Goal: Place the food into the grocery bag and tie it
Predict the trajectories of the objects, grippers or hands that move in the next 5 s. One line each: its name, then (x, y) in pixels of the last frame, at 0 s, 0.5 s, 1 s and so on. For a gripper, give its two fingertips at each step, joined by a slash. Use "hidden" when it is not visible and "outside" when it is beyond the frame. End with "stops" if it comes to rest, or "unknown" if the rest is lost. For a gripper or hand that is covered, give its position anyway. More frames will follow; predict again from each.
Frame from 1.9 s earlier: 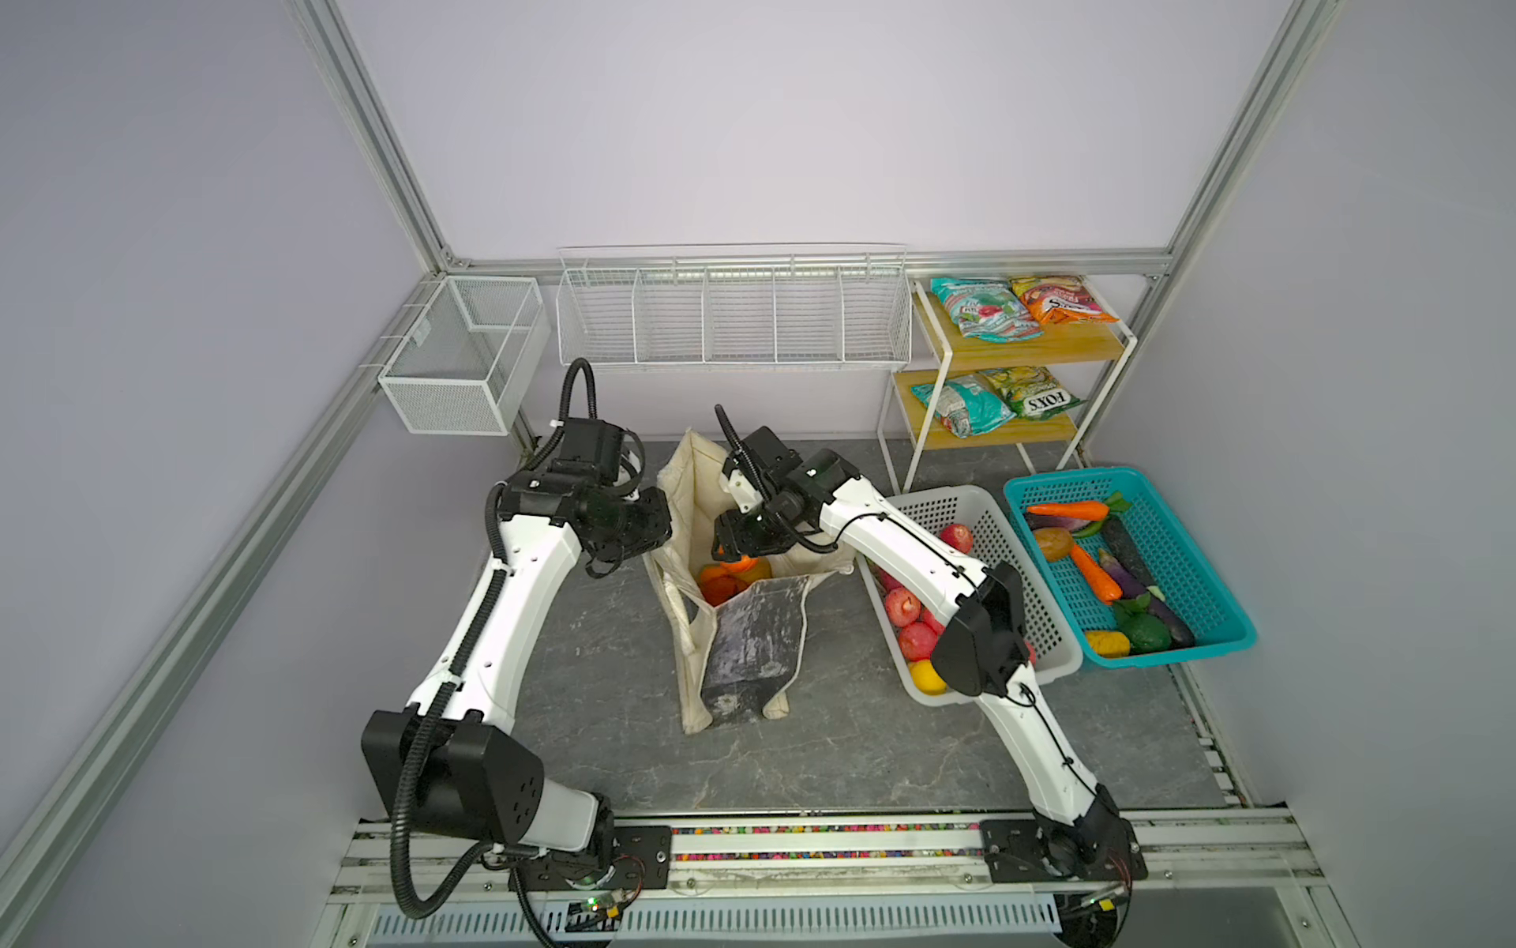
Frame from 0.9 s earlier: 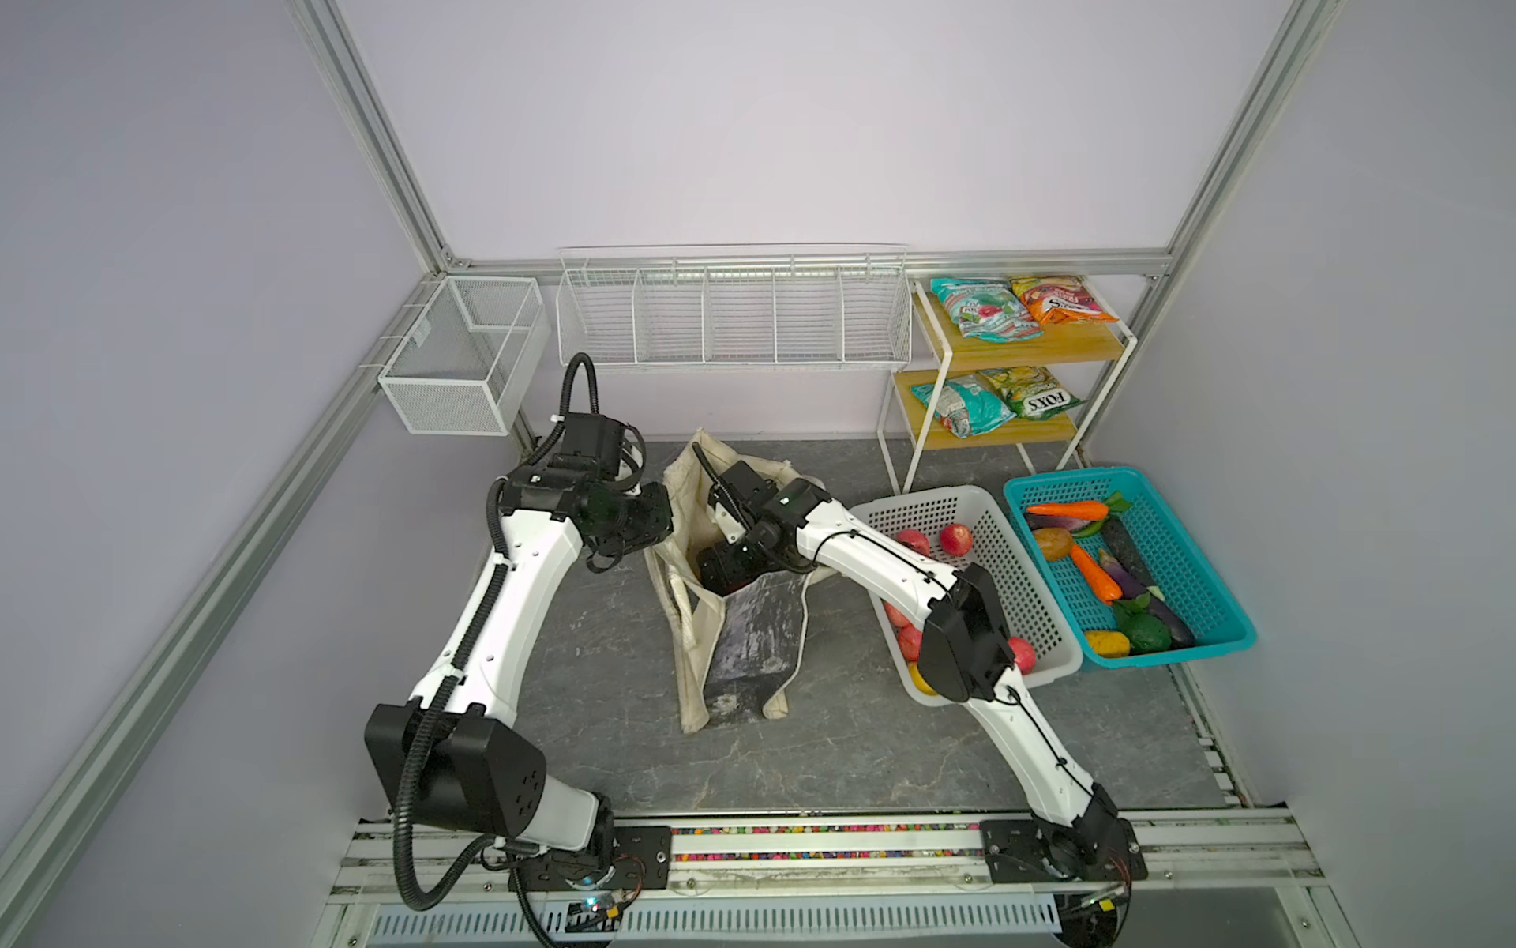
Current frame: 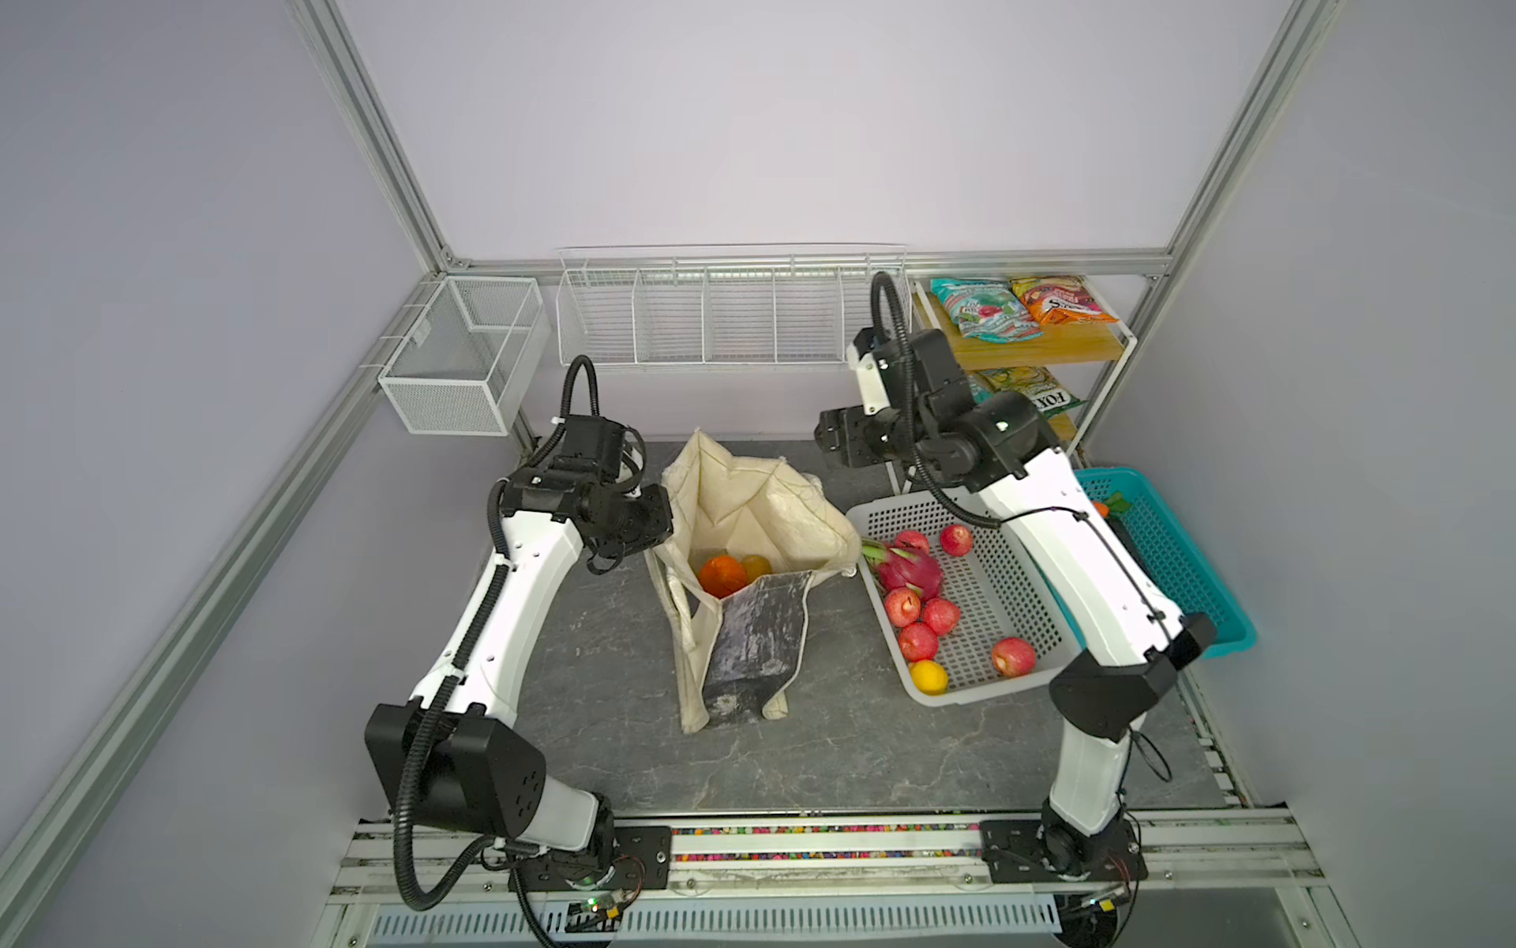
orange snack packet: (1061, 301) (1061, 301) (1061, 301) (1061, 301) (1061, 301) (1059, 301) (1054, 299) (1078, 278) (1102, 258) (1105, 244) (1008, 281)
robot's left gripper: (670, 531)/(670, 531) (669, 531)/(670, 531) (669, 529)/(670, 528) (674, 527)/(675, 526) (678, 518)/(678, 518) (682, 505)/(683, 505) (683, 503)/(684, 502) (682, 508)/(683, 508) (679, 513)/(679, 513) (671, 526)/(672, 526) (668, 534)/(669, 534)
robot's right gripper: (818, 435)/(874, 425) (958, 395)/(1017, 409) (1078, 338)/(1115, 389) (1105, 321)/(1112, 374) (1106, 283)/(1102, 332) (1091, 284)/(1082, 324) (1085, 300)/(1081, 316) (1083, 306)/(1083, 308) (1110, 262)/(1110, 264) (1142, 206)/(1141, 209) (1014, 261)/(1015, 263)

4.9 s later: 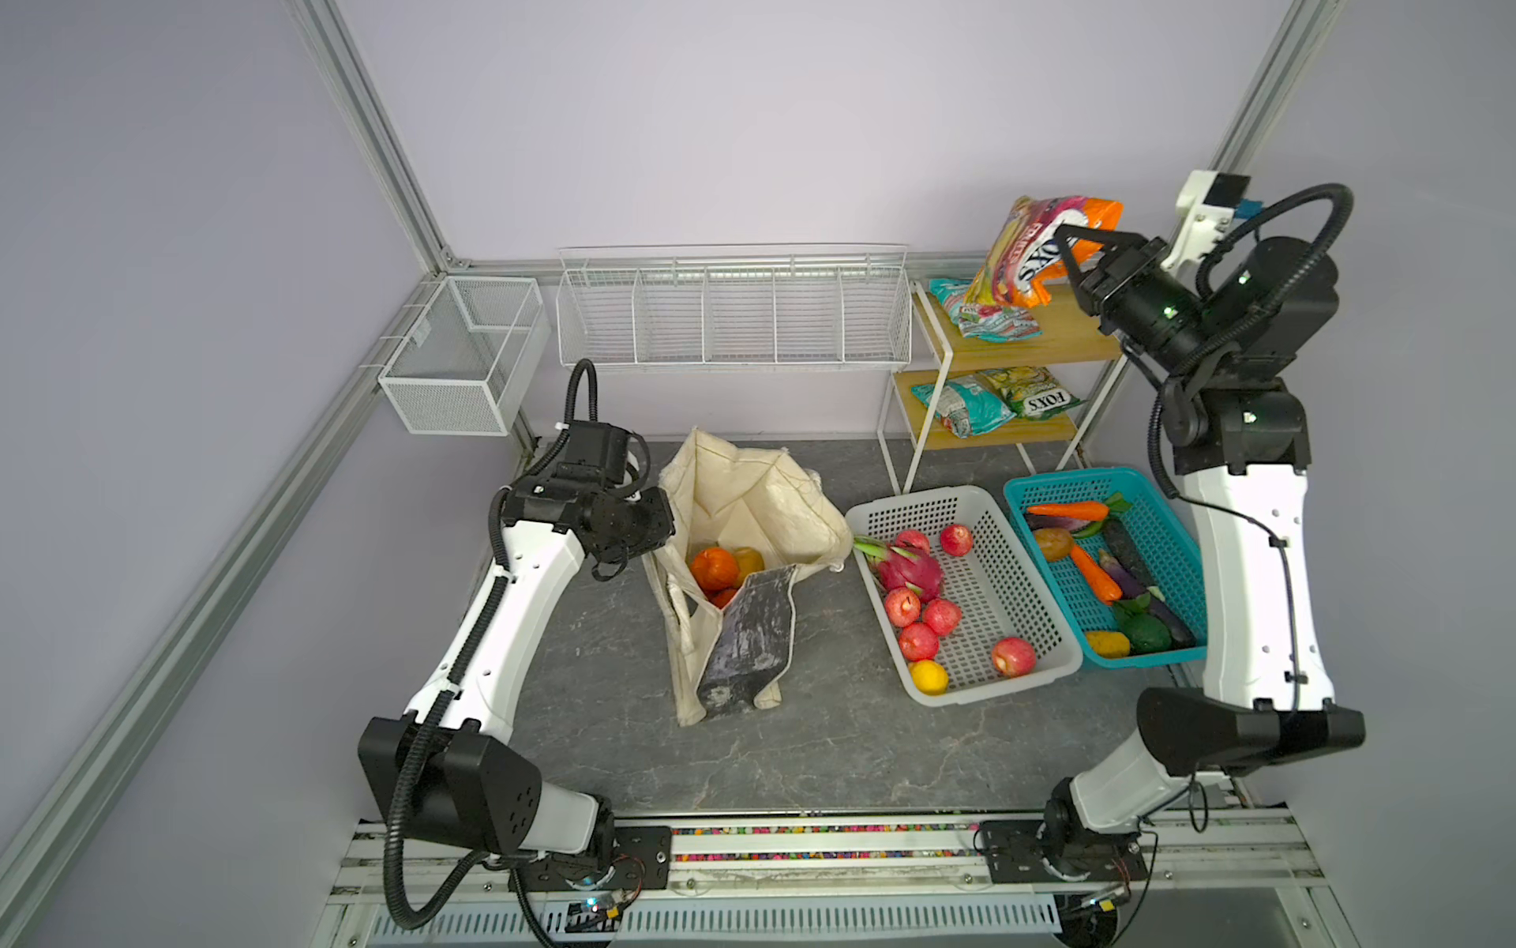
orange snack packet: (1042, 251) (872, 399) (787, 473) (748, 501) (736, 531) (727, 551) (730, 574) (739, 580) stops
robot's right gripper: (1057, 230)/(1057, 232) (865, 390)/(866, 390) (784, 464)/(786, 464) (744, 487)/(746, 486) (730, 525)/(733, 524) (710, 548)/(712, 548) (708, 571)/(723, 566) (710, 567)/(743, 552) (715, 502)/(756, 478) (832, 391)/(883, 373) (1009, 310)/(1054, 332)

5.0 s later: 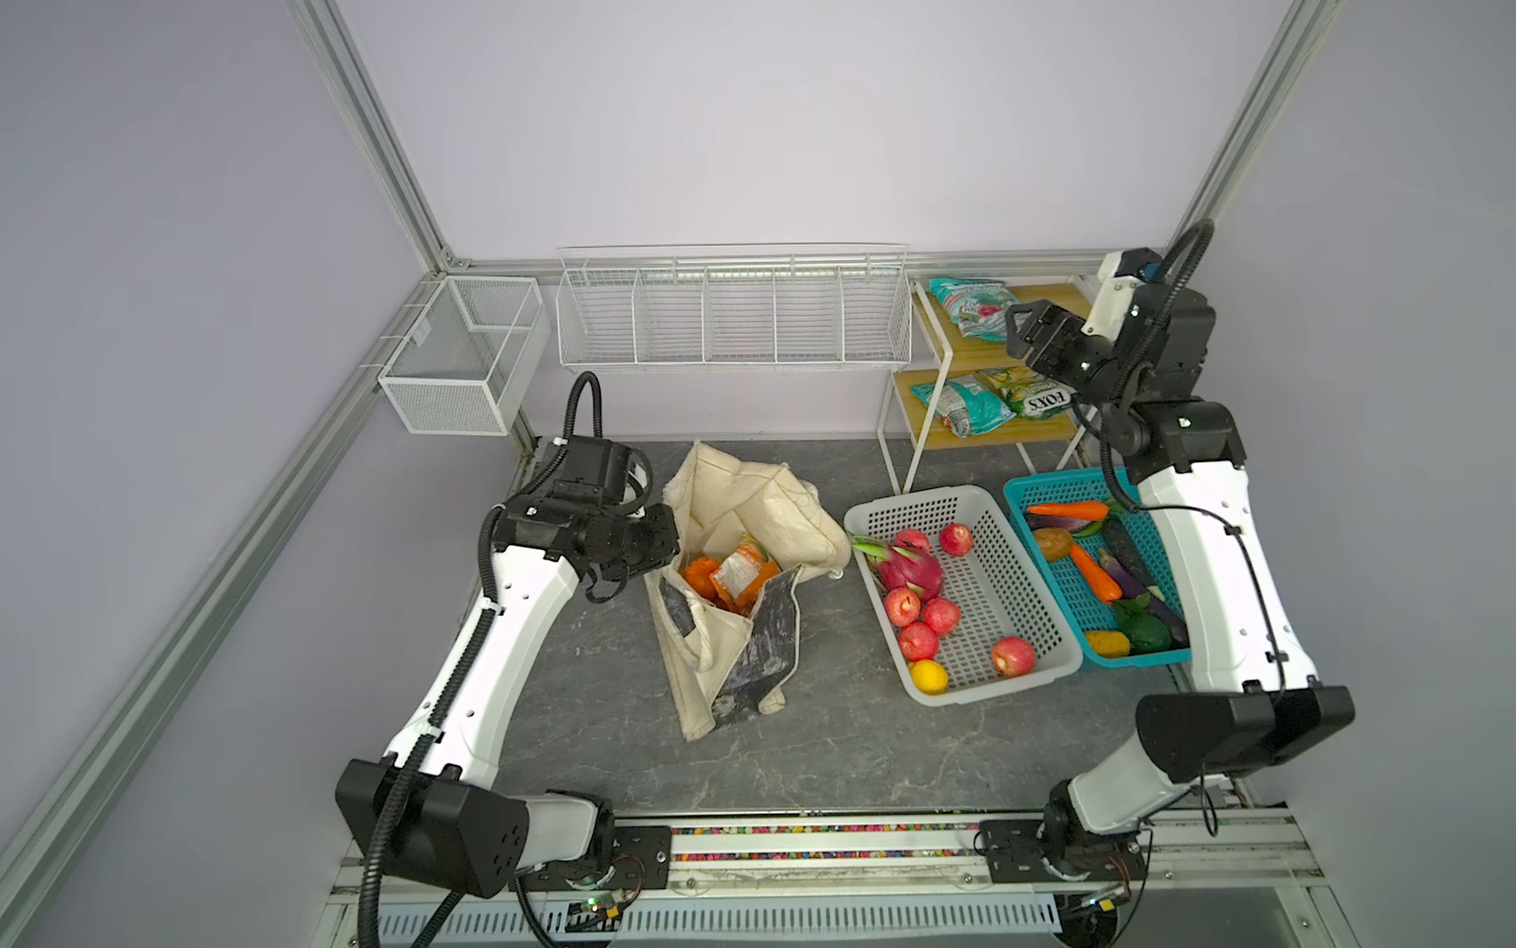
teal snack packet: (983, 308) (983, 308) (983, 308) (983, 308) (980, 308) (977, 307) (989, 304) (1028, 282) (951, 327) (829, 419) (763, 496)
robot's right gripper: (1008, 310)/(1054, 332) (1071, 288)/(1087, 329) (1049, 297)/(1059, 335) (1037, 312)/(1045, 344) (1026, 308)/(1033, 338) (1018, 317)/(1021, 333) (1022, 321)/(1022, 323) (1070, 223)/(1071, 226) (984, 271)/(985, 273) (840, 376)/(842, 377) (756, 457)/(757, 458)

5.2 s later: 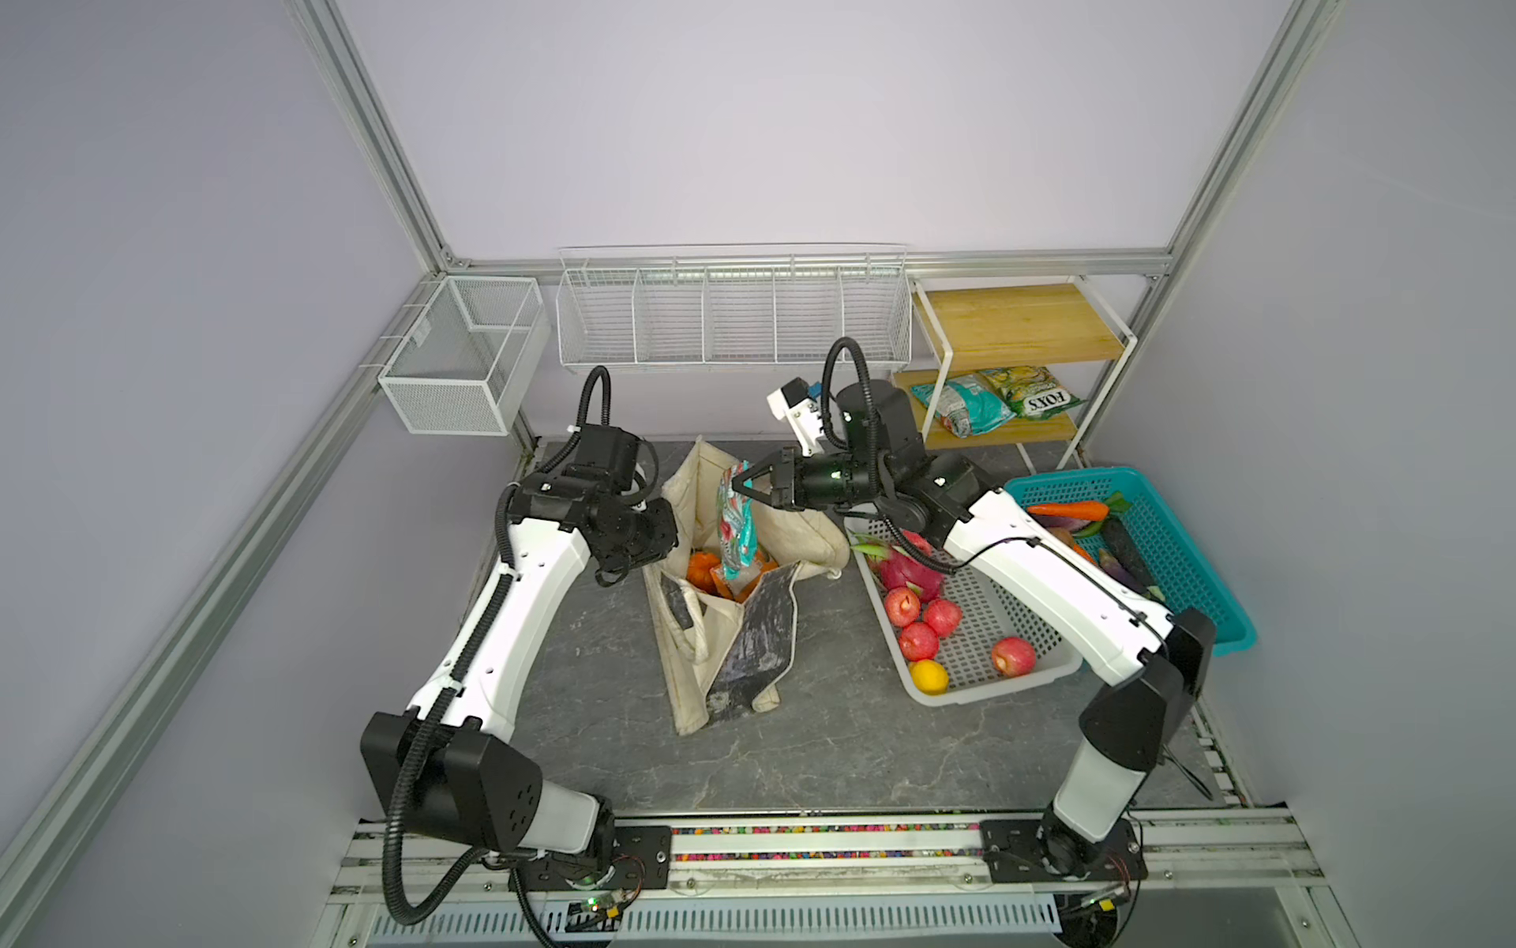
beige canvas tote bag: (741, 581) (734, 585) (725, 590) stops
teal snack packet: (737, 526) (723, 545) (699, 545) (685, 564) stops
round orange fruit: (706, 569) (694, 576) (678, 581) hidden hidden hidden hidden hidden hidden hidden hidden
robot's left gripper: (668, 548)/(669, 548) (651, 554)/(651, 553) (627, 565)/(628, 565) (612, 575)/(613, 574) stops
robot's right gripper: (732, 484)/(734, 485) (710, 509)/(712, 510) (688, 515)/(690, 515) (674, 532)/(676, 532) (683, 557)/(686, 557) (673, 558)/(702, 555) (669, 527)/(704, 518) (750, 465)/(793, 450) (822, 529)/(860, 535) (808, 532)/(846, 541) (805, 546)/(834, 555)

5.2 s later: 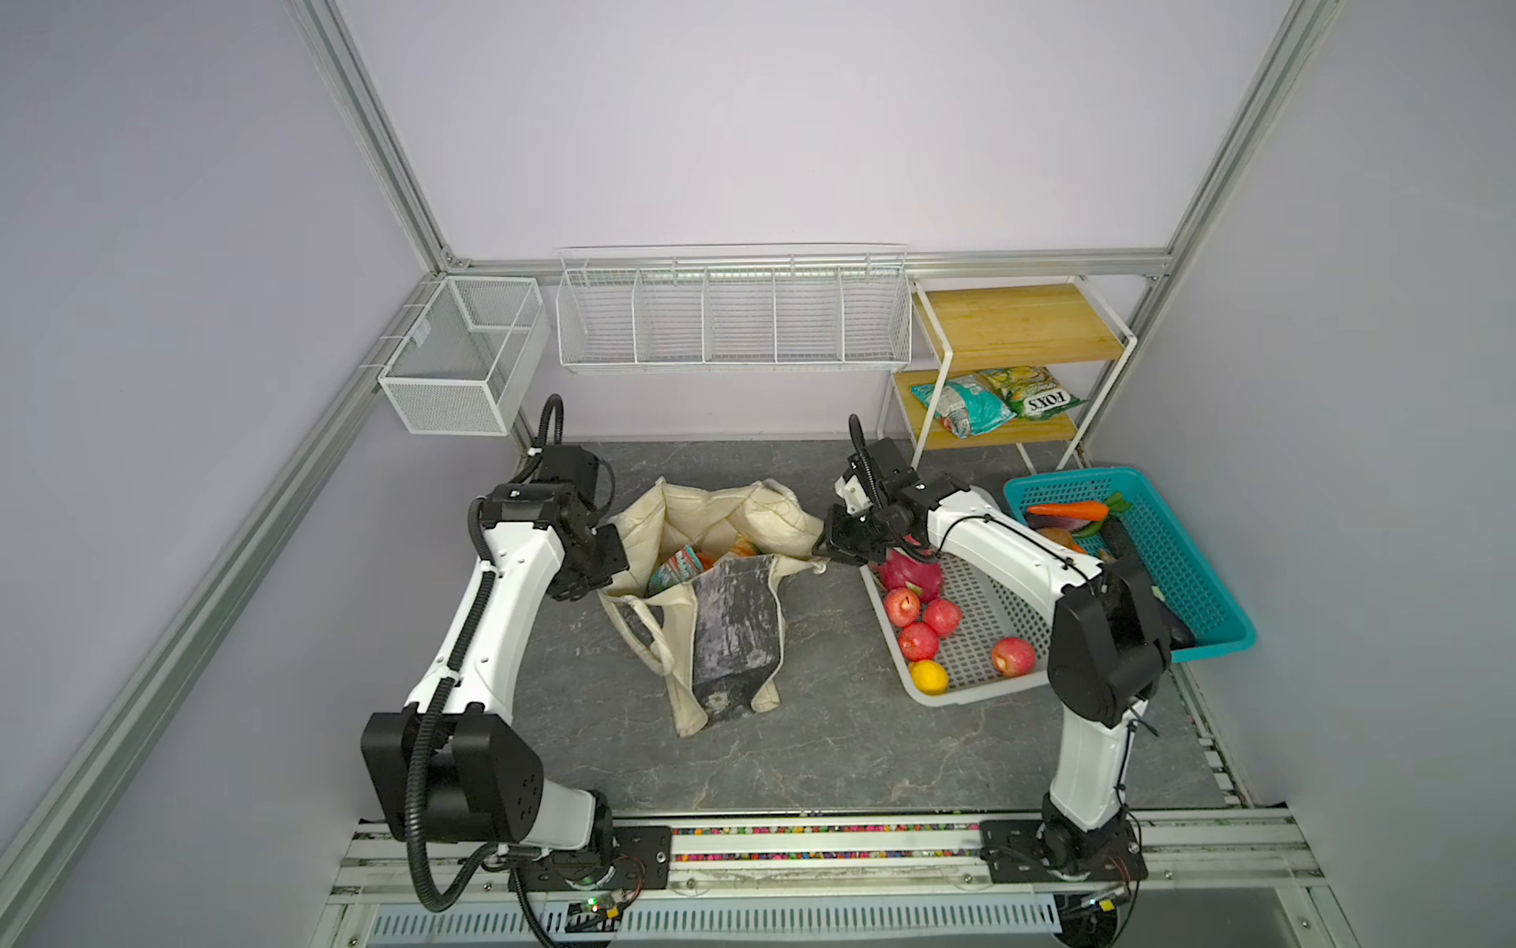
beige canvas tote bag: (715, 597) (720, 568) (726, 558) (732, 563) (739, 568) (737, 565) (728, 563) (716, 564) stops
robot's left gripper: (604, 581)/(605, 581) (660, 532)/(661, 532) (667, 522)/(668, 522) (679, 521)/(679, 521) (677, 530)/(677, 530) (681, 518)/(682, 518) (659, 526)/(685, 511) (580, 550)/(616, 521) (586, 627)/(610, 592) (629, 643)/(645, 609) (638, 638)/(651, 605)
robot's right gripper: (813, 551)/(822, 555) (757, 505)/(759, 504) (785, 540)/(787, 540) (790, 527)/(792, 526) (783, 547)/(791, 546) stops

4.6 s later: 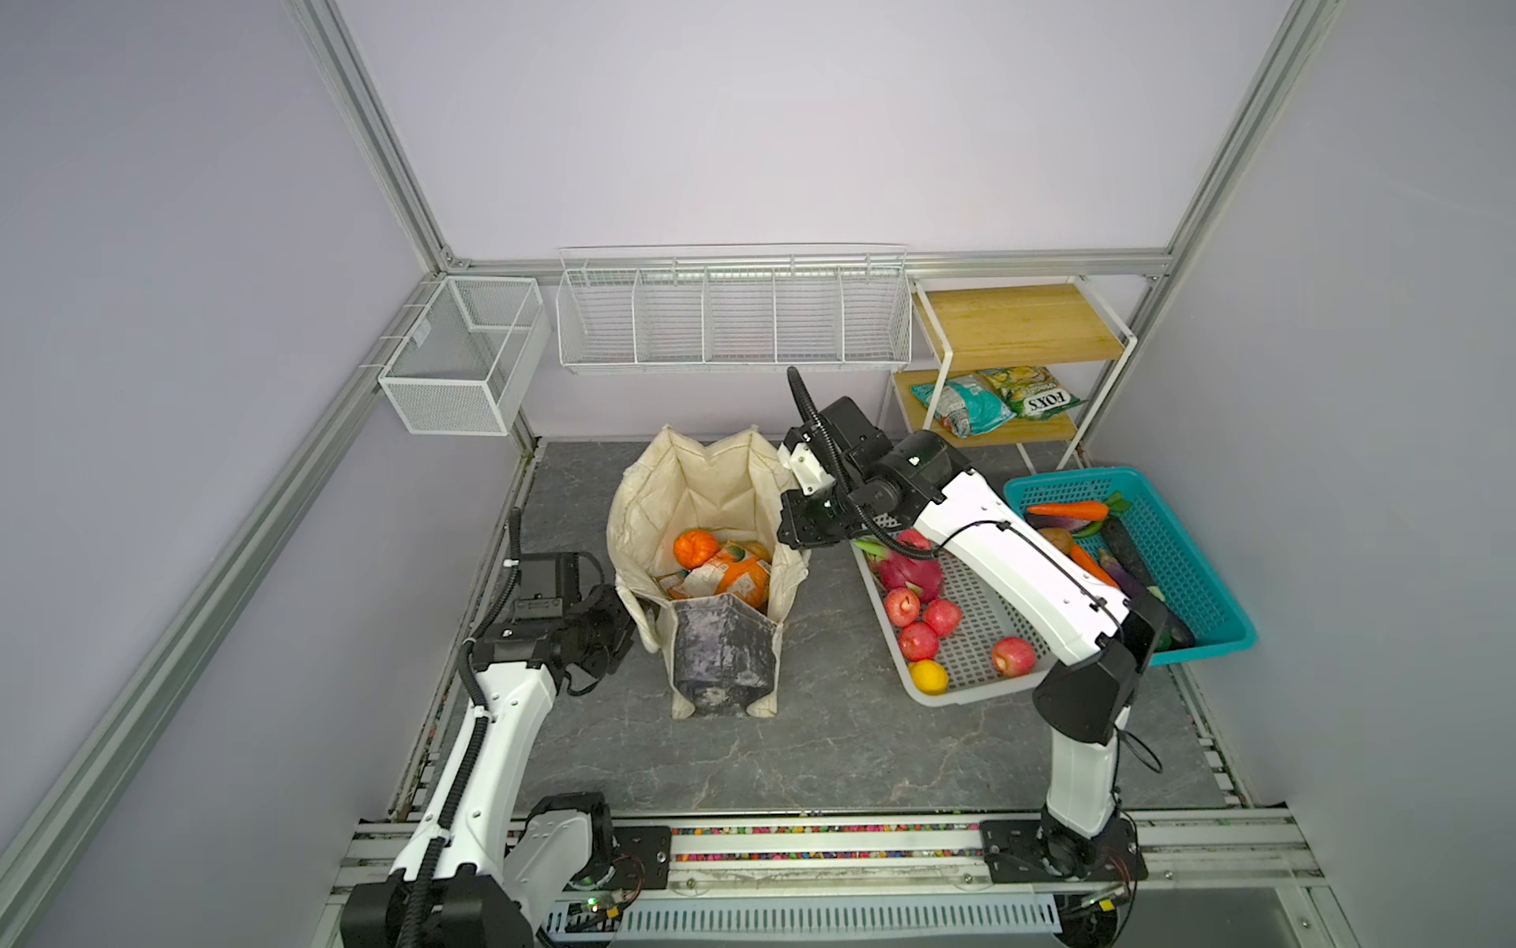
robot's left gripper: (631, 640)/(647, 606) (642, 644)/(654, 612) (640, 636)/(647, 621) (582, 599)/(585, 594) (553, 550)/(555, 547) (554, 542)/(556, 539) (542, 534)/(544, 531) stops
robot's right gripper: (779, 537)/(785, 536) (778, 538)/(784, 537) (777, 540)/(783, 540) (778, 539)/(784, 539) (771, 532)/(784, 531) (807, 472)/(836, 482) (840, 480)/(861, 504) (806, 516)/(828, 542) (792, 545)/(812, 566) (812, 554)/(821, 561) (839, 517)/(843, 519)

